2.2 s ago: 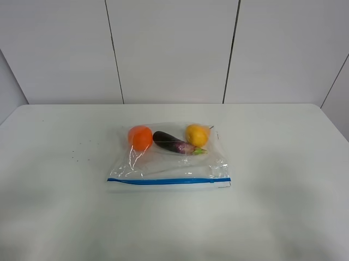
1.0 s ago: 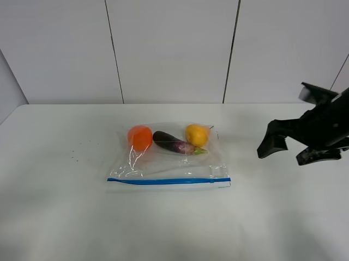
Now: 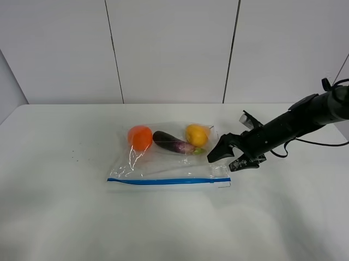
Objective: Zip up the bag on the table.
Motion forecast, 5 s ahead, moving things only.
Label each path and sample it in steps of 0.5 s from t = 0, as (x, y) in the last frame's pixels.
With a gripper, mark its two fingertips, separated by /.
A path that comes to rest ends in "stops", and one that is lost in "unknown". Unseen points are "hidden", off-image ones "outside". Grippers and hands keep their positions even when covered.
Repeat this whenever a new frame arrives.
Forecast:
clear zip bag with blue zipper: (170, 156) (170, 156) (168, 154) (165, 149) (163, 144) (161, 138) (160, 134) stops
orange fruit: (140, 138) (140, 138) (140, 136) (140, 134) (141, 131) (142, 128) stops
purple eggplant: (176, 144) (176, 144) (176, 144) (175, 144) (174, 144) (172, 141) stops
right gripper: (208, 161)/(230, 170) (205, 165)/(222, 174) (209, 171)/(215, 174) (205, 167)/(209, 170) (202, 160)/(203, 163) (200, 150)/(201, 153) (200, 144)/(201, 148) stops

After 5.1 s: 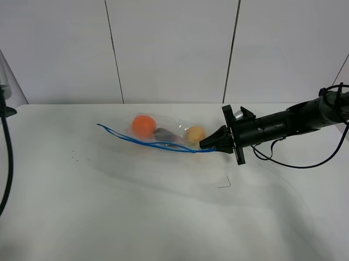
left gripper: outside outside (139, 95)/(139, 121) (167, 124)/(169, 151) (188, 130)/(189, 155) (200, 132)/(201, 155) (198, 133)/(199, 155) (194, 137)/(196, 158) (195, 140)/(196, 157) (195, 145)/(196, 154) (194, 149)/(194, 152)

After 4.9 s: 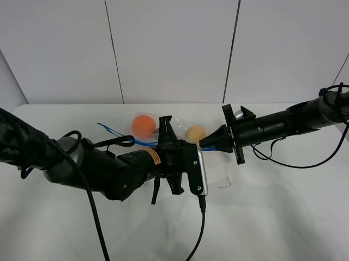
left gripper: (195, 149)/(195, 152) (191, 148)/(191, 151) (170, 141)/(171, 144) (142, 133)/(143, 136) (116, 127)/(117, 129) (106, 125)/(106, 127) (103, 125)/(104, 128) (100, 125)/(102, 128) (85, 126)/(95, 129) (70, 121)/(87, 129) (65, 124)/(84, 130)

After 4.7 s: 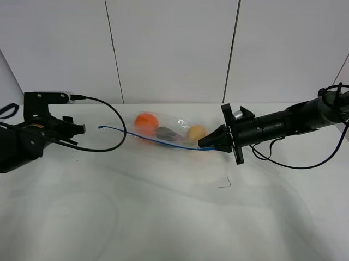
left gripper: (68, 117)/(85, 128) (64, 130)/(84, 131) (47, 130)/(71, 127) (31, 131)/(59, 128) (13, 149)/(41, 146) (0, 166)/(26, 162) outside outside outside outside outside

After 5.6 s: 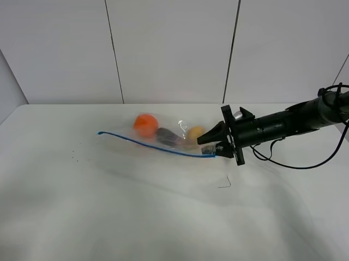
clear zip bag with blue zipper: (160, 136) (162, 148) (163, 155) stops
purple eggplant: (173, 139) (174, 144) (174, 147) stops
yellow pear: (197, 136) (199, 140) stops
right gripper: (197, 141)/(202, 151) (229, 125)/(251, 131) (258, 117)/(293, 119) (281, 130)/(321, 129) (308, 170)/(348, 169) (339, 223)/(348, 223) outside outside outside outside outside

